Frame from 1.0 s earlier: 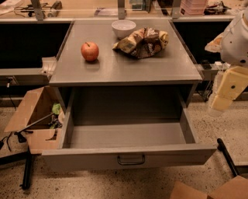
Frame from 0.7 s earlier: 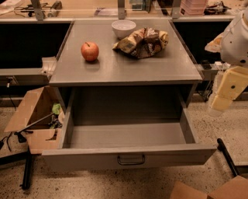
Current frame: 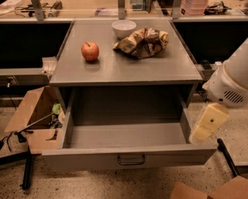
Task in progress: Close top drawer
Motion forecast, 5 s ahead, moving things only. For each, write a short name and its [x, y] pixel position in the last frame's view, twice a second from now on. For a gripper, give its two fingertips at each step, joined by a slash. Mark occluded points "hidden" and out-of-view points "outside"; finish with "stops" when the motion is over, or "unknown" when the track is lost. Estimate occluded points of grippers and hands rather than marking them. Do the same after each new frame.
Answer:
gray top drawer: [127, 124] [127, 124] [127, 124] [127, 124] [127, 124] [127, 122] [127, 119] [127, 113] [127, 108] [126, 102] [126, 99]
robot gripper with yellow fingers: [195, 143]/[193, 132] [183, 165]/[187, 154] [183, 178]/[189, 167] [185, 184]/[187, 173] [188, 182]/[181, 173] [187, 174]/[180, 166] [186, 167]/[179, 159] [182, 161]/[175, 153] [174, 147]/[168, 140] [171, 141]/[165, 134] [164, 131]/[159, 125]

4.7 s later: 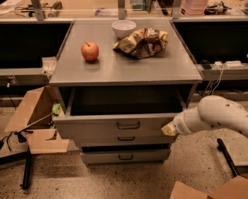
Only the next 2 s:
gray top drawer: [126, 101] [126, 98] [126, 94] [125, 91] [125, 91]
robot gripper with yellow fingers: [167, 135]/[162, 129] [163, 129]/[158, 123] [158, 123]/[154, 118] [156, 119]/[153, 114] [158, 118]/[155, 113]

